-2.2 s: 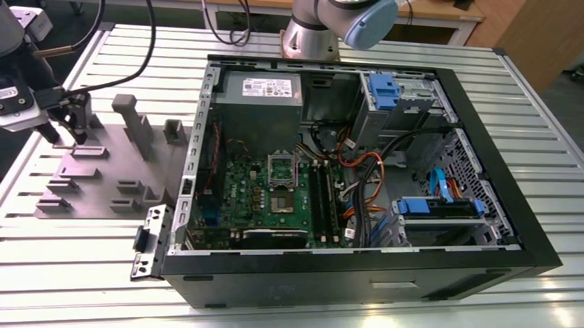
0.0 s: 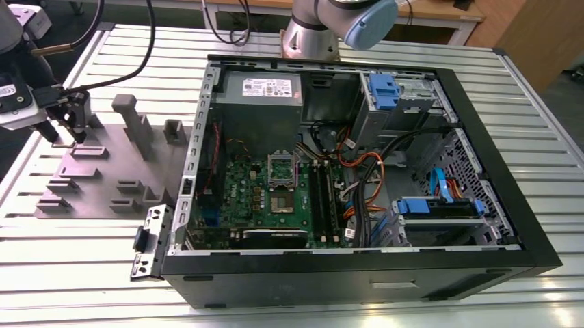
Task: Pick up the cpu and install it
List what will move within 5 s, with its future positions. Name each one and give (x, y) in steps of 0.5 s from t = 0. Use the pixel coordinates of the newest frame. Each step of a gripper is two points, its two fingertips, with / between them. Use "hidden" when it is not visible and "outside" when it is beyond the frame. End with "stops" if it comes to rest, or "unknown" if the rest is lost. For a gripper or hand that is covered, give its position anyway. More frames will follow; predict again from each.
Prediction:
silver square CPU: (64, 137) (64, 137) (64, 137) (63, 136) (63, 135) (62, 134) (62, 134) (61, 133) (57, 129) (51, 123) (47, 118)
gripper: (86, 145)/(62, 144) (86, 145)/(62, 144) (86, 144)/(62, 144) (85, 144)/(62, 143) (85, 143)/(61, 143) (84, 142)/(60, 141) (84, 142)/(60, 141) (83, 141)/(59, 140) (80, 137)/(56, 136) (74, 129)/(49, 129) (71, 125)/(45, 125)

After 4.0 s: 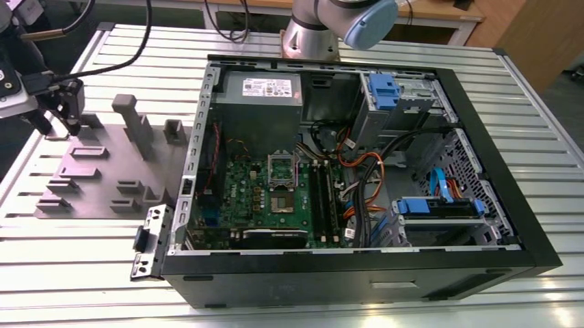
silver square CPU: (57, 129) (51, 123) (47, 118) (47, 118) (47, 118) (45, 116) (41, 111) (37, 106) (32, 100) (26, 95) (22, 89)
gripper: (80, 137)/(56, 136) (74, 129)/(49, 129) (71, 125)/(45, 125) (71, 125)/(45, 125) (71, 125)/(45, 125) (70, 124)/(44, 123) (66, 118)/(39, 117) (61, 112)/(33, 111) (57, 107)/(28, 106) (53, 102)/(24, 101) (50, 98)/(20, 97)

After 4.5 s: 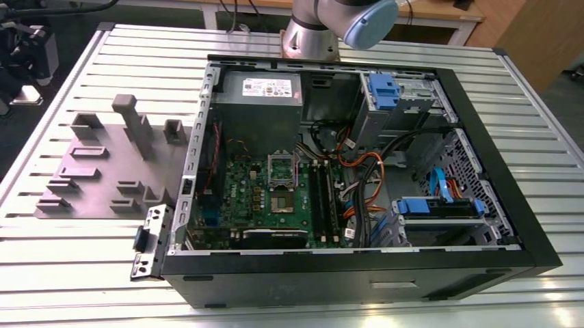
silver square CPU: (26, 95) (22, 89) (18, 84) (14, 78) (9, 72) (7, 69) (7, 67) (9, 67) stops
gripper: (53, 102)/(24, 101) (50, 98)/(20, 97) (46, 93)/(16, 92) (41, 87)/(11, 86) (36, 81)/(5, 79) (34, 78)/(2, 76) (34, 77)/(2, 76) (36, 78)/(4, 76) stops

